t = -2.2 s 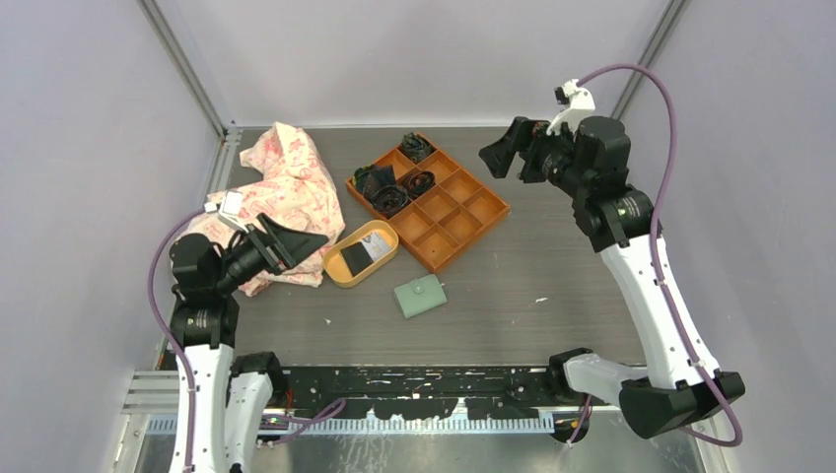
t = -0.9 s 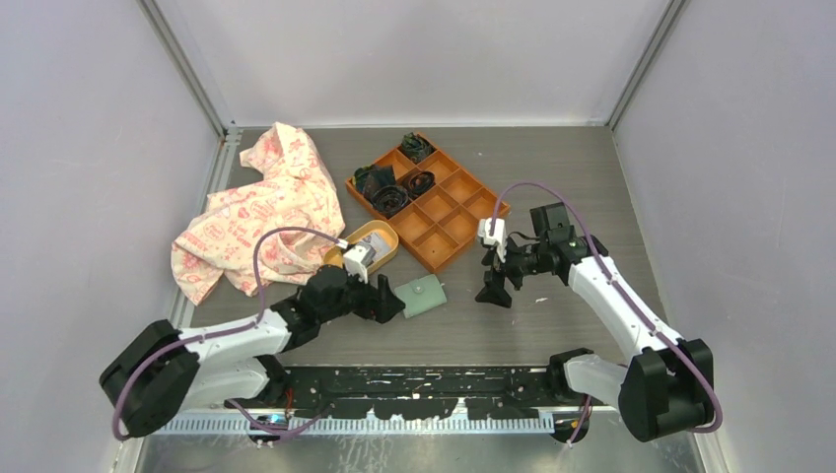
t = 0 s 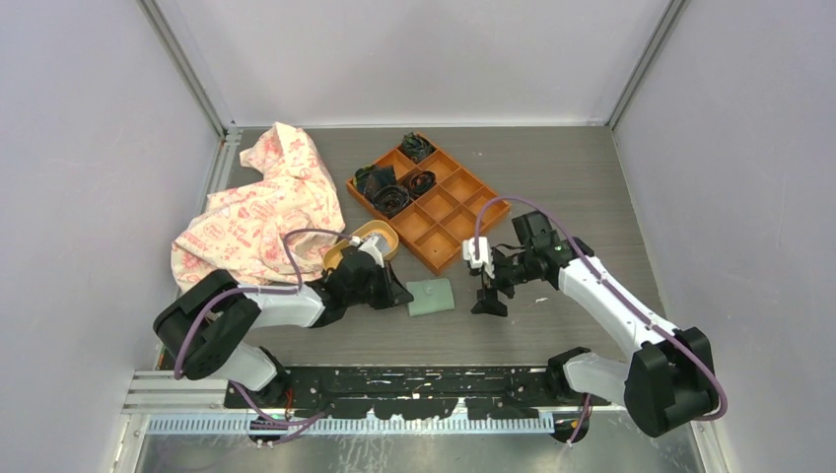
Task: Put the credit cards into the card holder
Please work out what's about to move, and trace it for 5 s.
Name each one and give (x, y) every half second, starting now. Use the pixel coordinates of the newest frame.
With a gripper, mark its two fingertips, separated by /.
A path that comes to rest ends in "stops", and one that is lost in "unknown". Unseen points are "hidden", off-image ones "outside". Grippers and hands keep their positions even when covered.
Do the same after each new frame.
green card holder: (430, 297) (440, 307) (450, 318) (453, 318) (453, 315) (461, 293) (462, 284) (458, 289) (465, 293) stops
robot's left gripper: (411, 298)/(412, 297) (430, 318)/(431, 318) (433, 317)/(434, 317) (433, 317)/(433, 317) (433, 313)/(434, 313) (424, 301)/(430, 306) (420, 287)/(431, 299) (416, 300)/(430, 304) (426, 304)/(437, 305) (431, 296)/(438, 297) (431, 297)/(439, 298)
robot's right gripper: (471, 310)/(469, 276) (450, 313)/(447, 294) (453, 321)/(449, 304) (450, 307)/(450, 307) (459, 285)/(459, 285) (469, 263)/(469, 263) (473, 268)/(473, 268) (487, 265)/(487, 265) (508, 286)/(512, 282) (479, 260)/(491, 244) (480, 290)/(481, 289)

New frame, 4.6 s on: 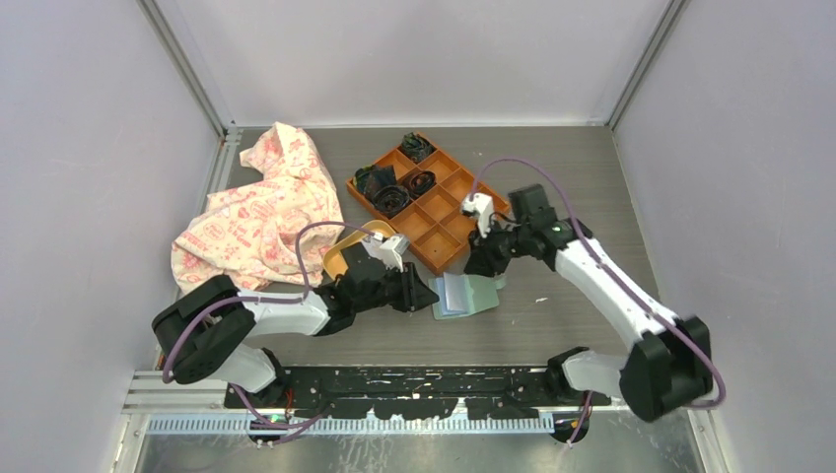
green card holder: (465, 293) (468, 294) (468, 294) (468, 294) (468, 294) (468, 294) (469, 295) (475, 294) (482, 291) stops
robot's left gripper: (432, 295)/(438, 296) (431, 300)/(441, 300) (437, 307)/(447, 307) (444, 302)/(455, 302) (441, 301)/(455, 302) (438, 305)/(454, 306) (446, 305)/(457, 305) (458, 297)/(466, 298) (467, 292)/(472, 292) (456, 298)/(465, 298) (454, 299)/(464, 298)
robot's right gripper: (466, 270)/(468, 266) (482, 293)/(483, 291) (481, 294)/(482, 293) (481, 294)/(482, 293) (481, 294)/(482, 293) (481, 294)/(482, 293) (478, 297)/(479, 295) (476, 295)/(482, 289) (475, 286)/(489, 277) (479, 294)/(482, 292) (482, 296)/(485, 294)

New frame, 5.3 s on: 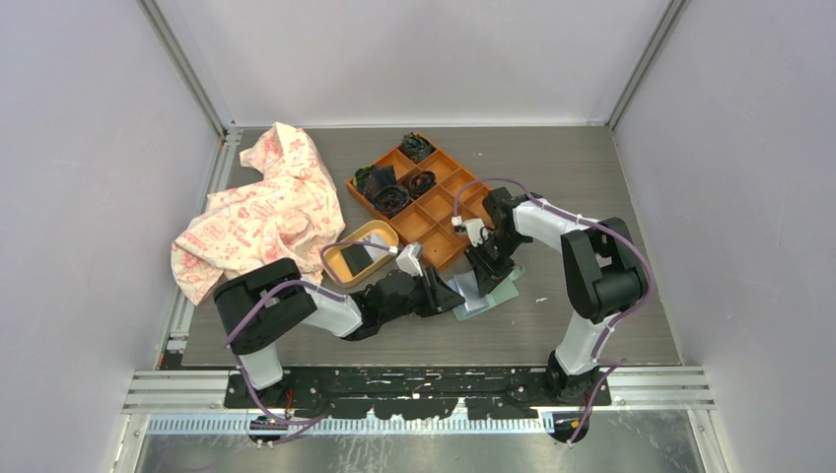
green card holder: (482, 291) (482, 291) (482, 291) (482, 291) (484, 287) (487, 281) (485, 280) (485, 278) (483, 277) stops
black credit card: (355, 257) (355, 257) (355, 257) (355, 257) (403, 268) (470, 283) (473, 281) (473, 281) hidden (474, 278) (474, 277)
robot's left gripper: (454, 300)/(464, 298) (458, 299)/(467, 296) (460, 301)/(470, 297) (467, 298)/(477, 294) (472, 290)/(481, 287) (478, 279)/(487, 276) stops
robot's right gripper: (481, 294)/(486, 292) (488, 287)/(488, 287) (488, 290)/(488, 290) (488, 290)/(488, 290) (485, 289)/(489, 287) (493, 267)/(502, 263) (500, 305)/(509, 270) (495, 291)/(500, 255) (497, 282)/(504, 248) (496, 273)/(508, 243) (503, 253)/(526, 229)

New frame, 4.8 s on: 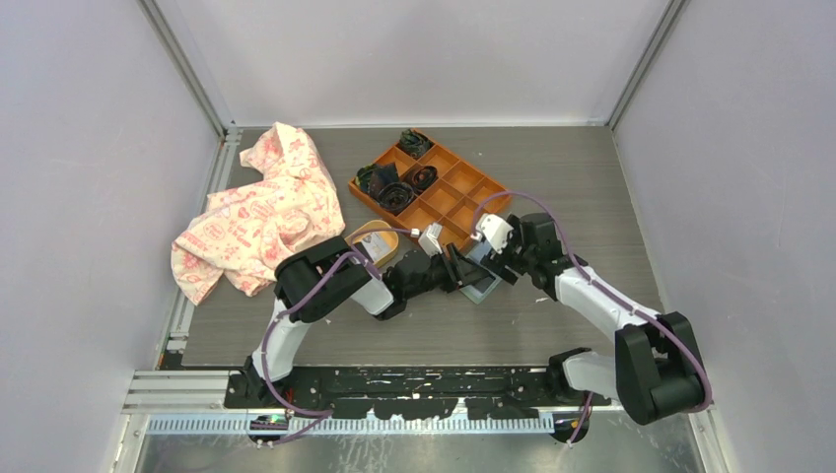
robot's left gripper: (479, 274)/(488, 270) (468, 277)/(478, 276) (386, 249)/(418, 261) (345, 269)/(375, 273) (341, 263)/(367, 254) (338, 258)/(365, 244) (342, 261)/(368, 248) (348, 259)/(365, 250) (350, 256)/(366, 245) (346, 256)/(359, 243) (349, 252)/(361, 238)
robot's right gripper: (501, 264)/(519, 238) (488, 253)/(501, 239) (487, 261)/(497, 254) (487, 258)/(497, 252) (477, 237)/(499, 218) (464, 239)/(482, 226) (463, 239)/(480, 226) (462, 240)/(479, 228) (421, 257)/(434, 242) (376, 246)/(387, 236) (366, 253)/(376, 247)

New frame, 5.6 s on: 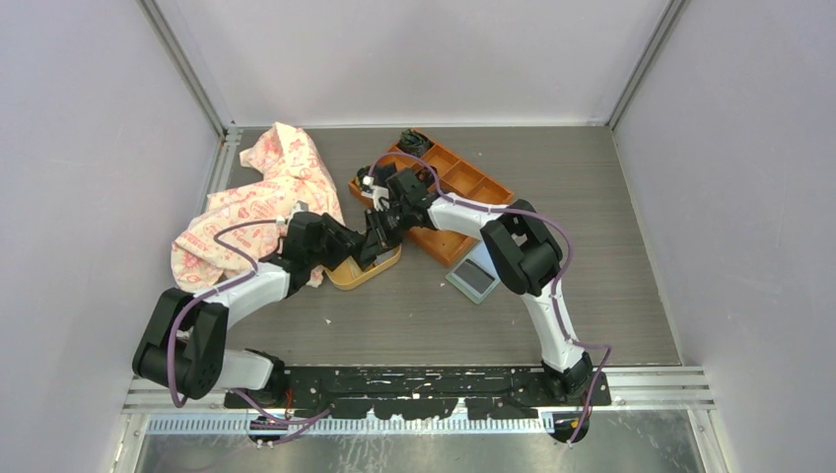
black credit card: (362, 256) (361, 252) (359, 250) (360, 249) (366, 242) (382, 243) (397, 252) (397, 253) (409, 244) (427, 231) (445, 218)
robot's left gripper: (351, 251)/(362, 238) (335, 249)/(355, 229) (323, 255)/(347, 237) (324, 259)/(347, 241) (333, 258)/(356, 245) (350, 256)/(366, 252) (372, 252)/(377, 260) (393, 255)/(393, 256) (380, 228)/(380, 228) (423, 210)/(423, 209) (439, 219)/(440, 219)
robot's right gripper: (361, 259)/(363, 259) (360, 254)/(360, 254) (359, 256)/(362, 256) (360, 256)/(361, 256) (373, 258)/(373, 258) (382, 248)/(382, 248) (400, 260)/(400, 260) (403, 266)/(402, 260) (444, 226)/(452, 211) (461, 215)/(472, 201) (474, 212)/(487, 200)

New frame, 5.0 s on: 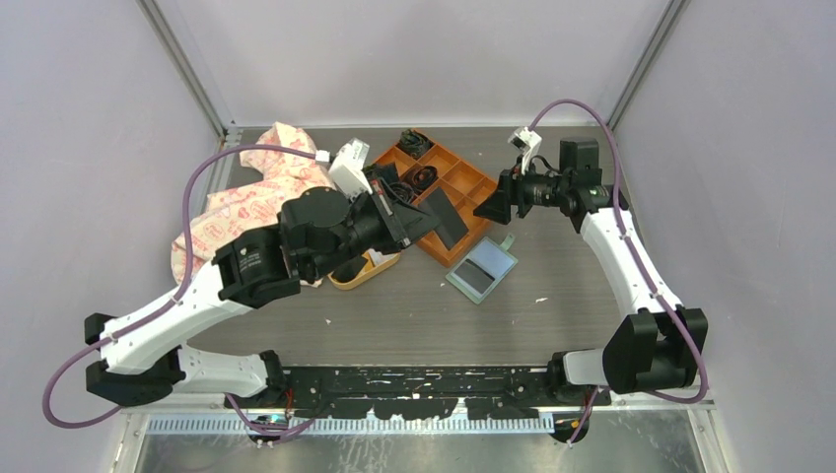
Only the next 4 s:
green card holder: (481, 270) (481, 270) (481, 270) (481, 270) (481, 270) (479, 277) (475, 287) stops
black credit card: (474, 277) (474, 277) (474, 277) (474, 277) (474, 277) (470, 281) (462, 287) stops
black credit card: (444, 218) (451, 231) (439, 275) (450, 283) (446, 286) (447, 289) (448, 293) (433, 296) (423, 306)
robot's left gripper: (438, 218)/(439, 217) (449, 230)/(450, 230) (433, 274)/(434, 274) (445, 282)/(446, 282) (442, 282)/(443, 282) (438, 290)/(438, 290) (442, 292)/(442, 292) (427, 295)/(427, 295) (415, 306)/(416, 306)
robot's right gripper: (474, 211)/(487, 199) (482, 220)/(497, 205) (490, 234)/(505, 222) (500, 245)/(515, 236) (502, 240)/(512, 235) (508, 255)/(508, 255) (505, 271)/(525, 258) (470, 283)/(476, 255) (463, 283)/(466, 263)

